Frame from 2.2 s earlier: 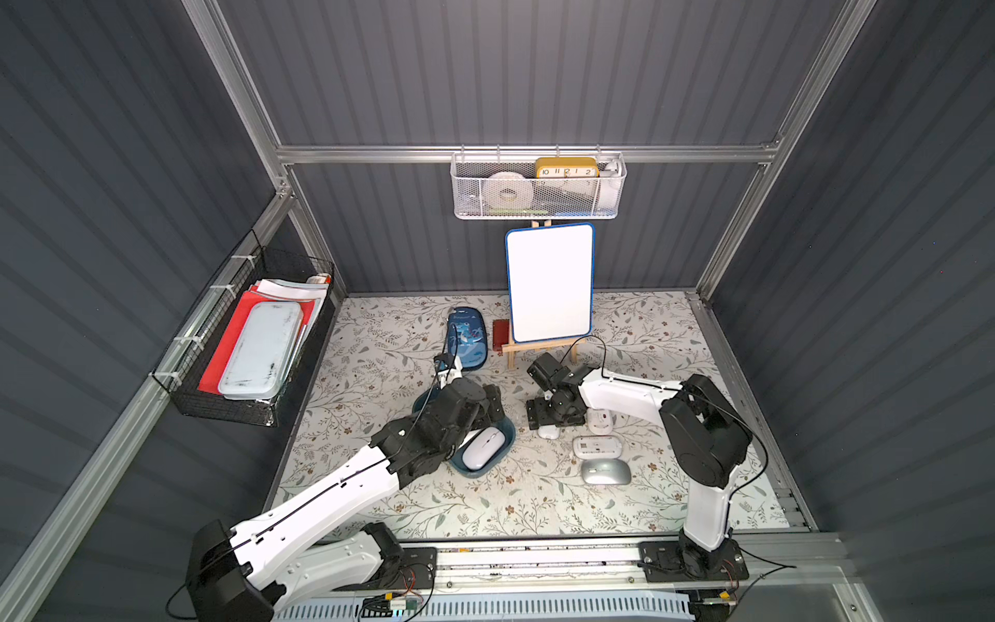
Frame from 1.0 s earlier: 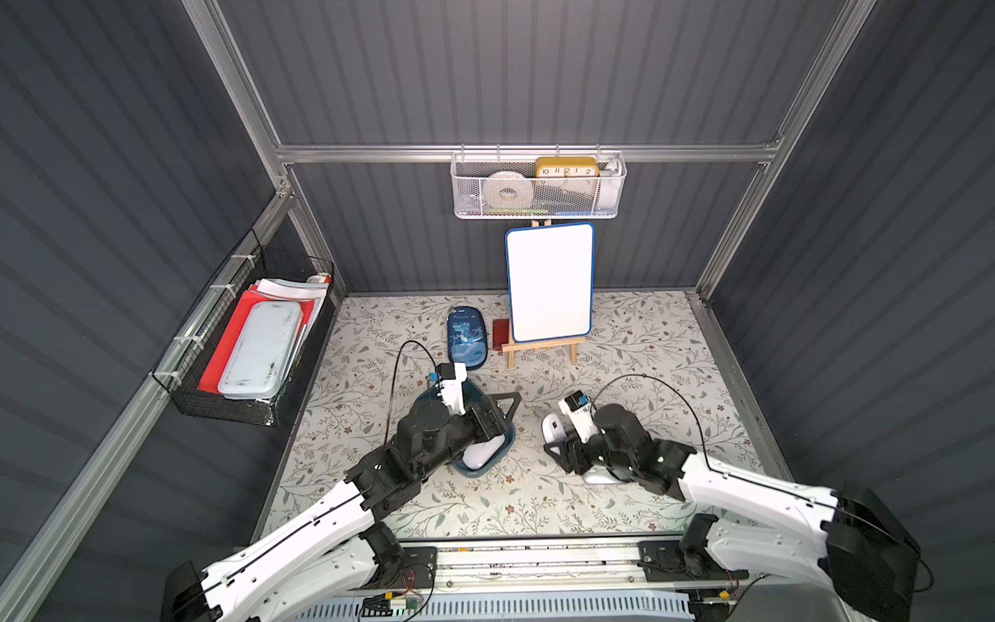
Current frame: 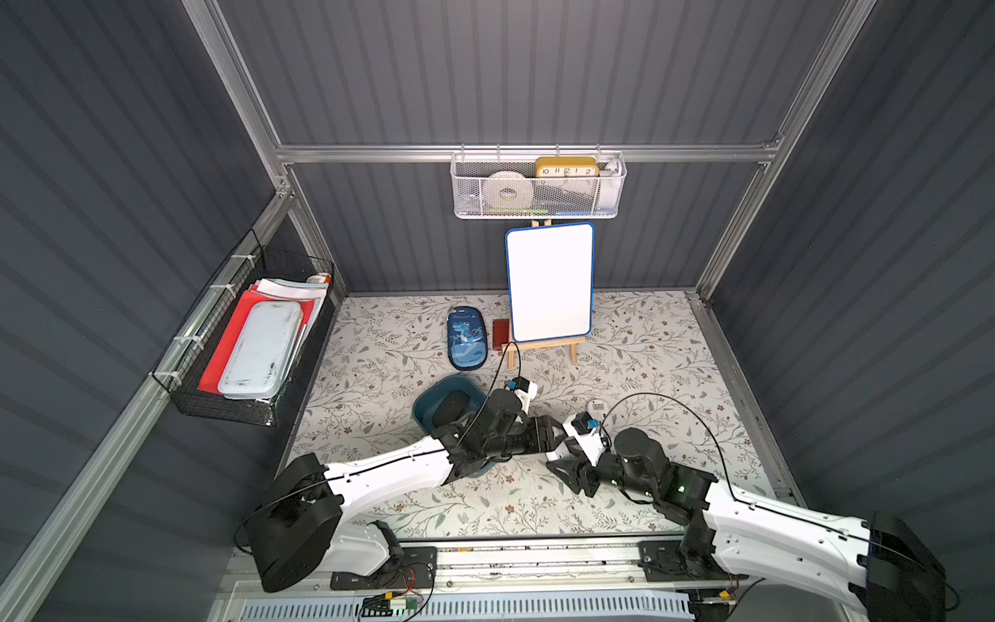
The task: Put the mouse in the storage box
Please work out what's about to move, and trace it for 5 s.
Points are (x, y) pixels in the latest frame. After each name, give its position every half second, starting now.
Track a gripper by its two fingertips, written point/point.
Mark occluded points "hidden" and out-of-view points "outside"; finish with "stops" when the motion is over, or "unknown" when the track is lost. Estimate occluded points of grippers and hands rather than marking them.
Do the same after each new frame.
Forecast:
white and grey mouse: (557, 445) (557, 445) (555, 446) (510, 415) (462, 402) (440, 410) (438, 409) (438, 409) (438, 409) hidden hidden
left gripper: (566, 428)/(552, 448) (566, 429)/(552, 448) (559, 429)/(546, 448) (515, 402)/(499, 422) (464, 392)/(459, 413) (433, 402)/(446, 425) (433, 400)/(445, 425) (441, 386)/(453, 415) (463, 356)/(472, 384) (466, 369)/(471, 397) (465, 369)/(470, 397)
right gripper: (546, 463)/(567, 449) (546, 463)/(567, 449) (543, 467)/(568, 455) (541, 465)/(570, 459) (541, 463)/(571, 460) (541, 462)/(571, 459) (541, 461)/(571, 458) (550, 451)/(572, 442) (577, 424)/(576, 397) stops

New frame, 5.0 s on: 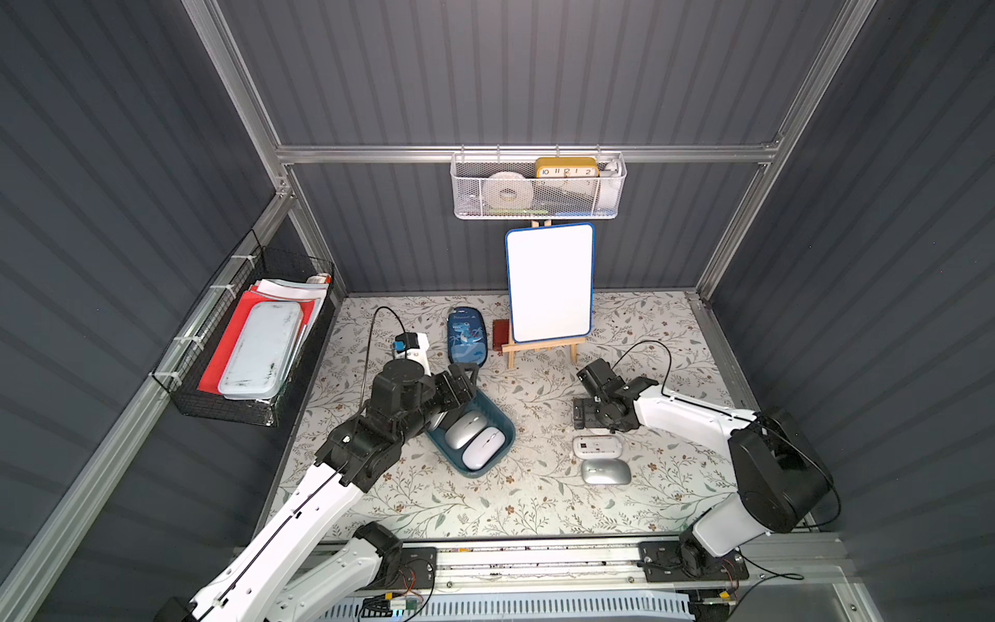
rounded white mouse: (600, 420) (600, 420) (601, 419) (590, 427) (564, 445) (563, 443) (563, 443) (561, 445) (508, 417) (457, 429) (455, 429)
left gripper: (465, 369)/(470, 397) (465, 369)/(470, 397) (468, 368)/(474, 395) (495, 369)/(493, 395) (546, 380)/(528, 404) (573, 418)/(558, 442) (574, 434)/(557, 451) (566, 435)/(552, 454) (509, 409)/(503, 428) (452, 423)/(465, 440) (470, 401)/(481, 422)
right gripper: (577, 428)/(577, 400) (579, 426)/(579, 399) (584, 425)/(586, 400) (575, 435)/(583, 413) (553, 460)/(574, 446) (552, 460)/(574, 446) (551, 461)/(574, 447) (547, 463)/(577, 451) (547, 458)/(578, 454) (547, 457)/(578, 454) (557, 451)/(572, 439)

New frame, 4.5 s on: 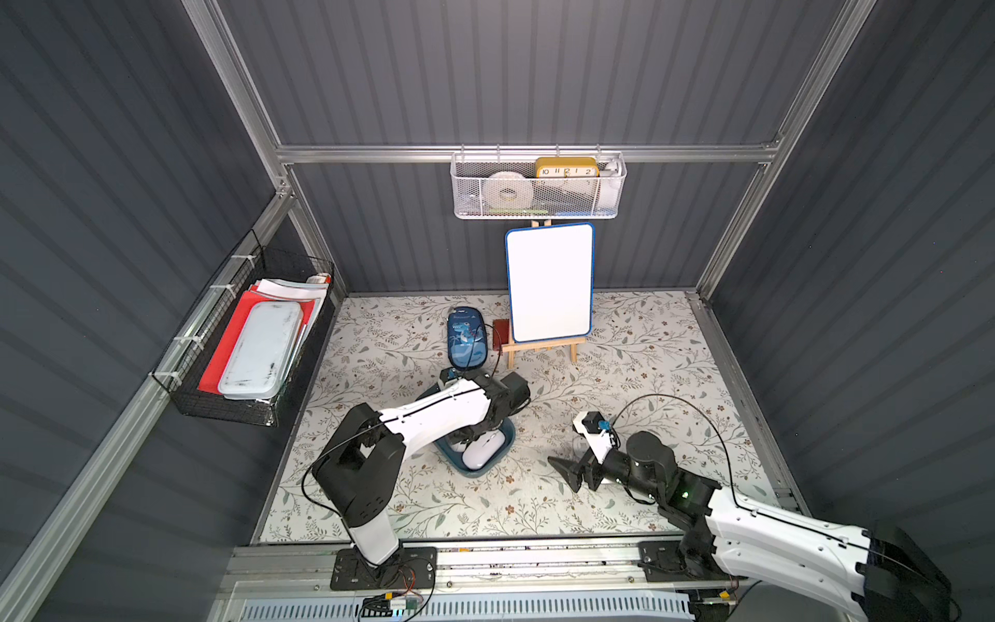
flat white mouse: hidden hidden hidden (596, 448) (593, 451) (590, 455) (583, 459) (581, 460) (580, 459) (577, 453) (563, 426)
left gripper: (452, 423)/(465, 440) (470, 401)/(481, 422) (488, 379)/(497, 403) (501, 368)/(507, 394) (505, 373)/(509, 400) (509, 378)/(510, 406) (510, 379)/(510, 407) (509, 382)/(507, 410) (508, 384)/(507, 412) (507, 384)/(505, 412) (519, 396)/(507, 424)
right gripper: (547, 457)/(578, 454) (557, 451)/(572, 439) (566, 445)/(566, 424) (571, 445)/(562, 418) (568, 453)/(561, 425) (565, 460)/(560, 432) (569, 466)/(561, 436) (583, 479)/(564, 453) (590, 477)/(580, 448) (583, 469)/(582, 444) (564, 442)/(568, 414)

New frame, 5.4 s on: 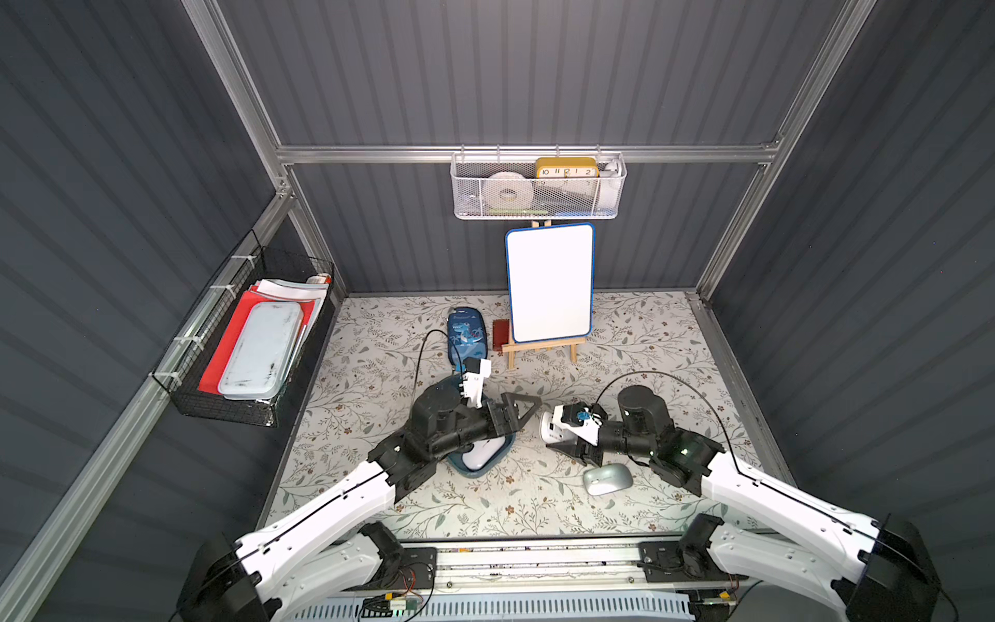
flat white mouse: (557, 431) (557, 431) (554, 429) (530, 411) (493, 429) (477, 442) (473, 445) stops
left gripper: (541, 400)/(521, 428) (561, 418)/(547, 445) (557, 423)/(544, 443) (535, 400)/(524, 421) (491, 420)/(499, 437) (470, 435)/(483, 448) (463, 442)/(479, 453) (460, 444)/(479, 453) (459, 445)/(480, 452) (459, 446)/(483, 448) (474, 420)/(497, 426)
right gripper: (549, 446)/(560, 418) (549, 446)/(560, 418) (547, 445)/(558, 415) (543, 437)/(564, 420) (574, 448)/(558, 418) stops

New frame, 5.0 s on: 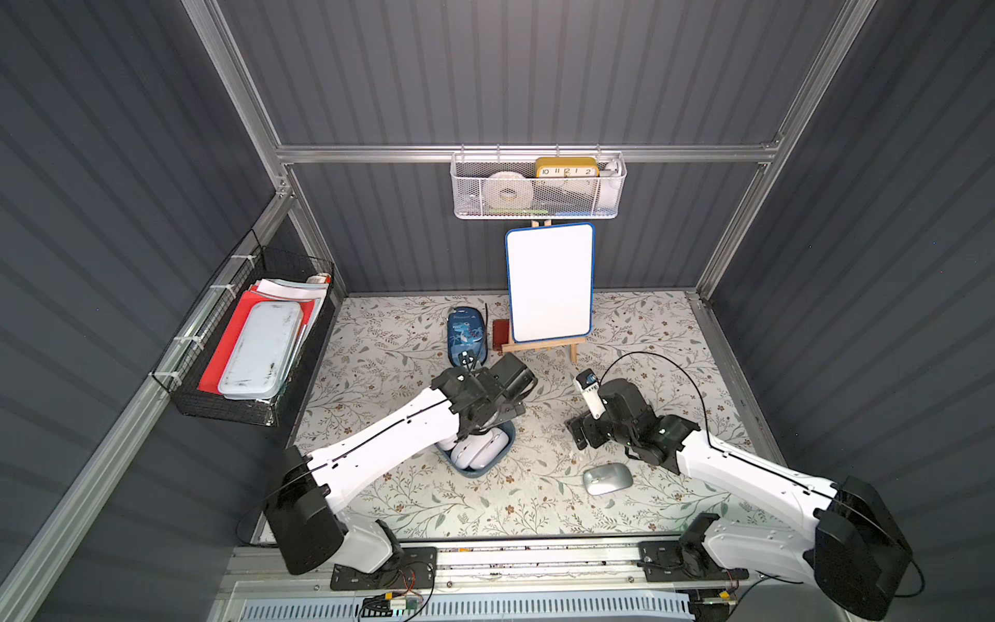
silver mouse: (608, 479) (608, 479) (608, 479) (608, 480) (605, 474) (564, 435) (479, 415) (465, 438) stops
left gripper: (474, 420)/(497, 426) (457, 362)/(465, 398) (468, 372)/(468, 409) (476, 372)/(476, 409) (482, 373)/(482, 411) (470, 372)/(473, 409) (462, 372)/(467, 409) (467, 373)/(472, 409) (461, 360)/(468, 394) (397, 314)/(411, 341) (401, 347)/(415, 375)
right gripper: (580, 448)/(567, 421) (588, 439)/(555, 415) (619, 479)/(606, 457) (620, 499)/(616, 468) (613, 490)/(609, 462) (574, 453)/(574, 425) (484, 431)/(485, 404) (479, 451)/(477, 428) (529, 444)/(505, 426) (599, 421)/(590, 394) (641, 418)/(647, 395)

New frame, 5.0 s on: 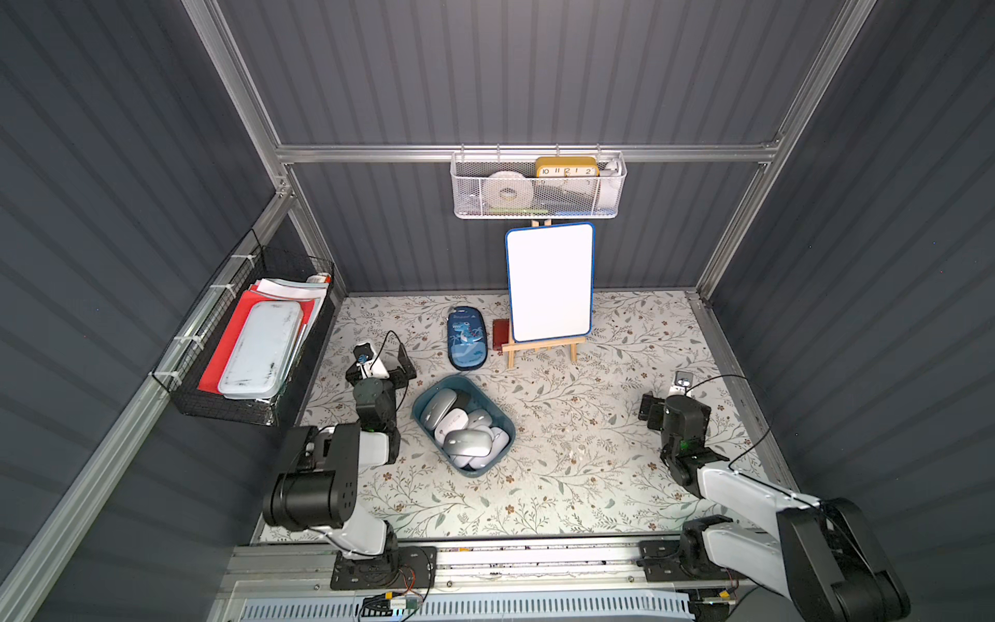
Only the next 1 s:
right gripper: (641, 418)/(647, 395) (639, 398)/(648, 375) (638, 391)/(647, 368)

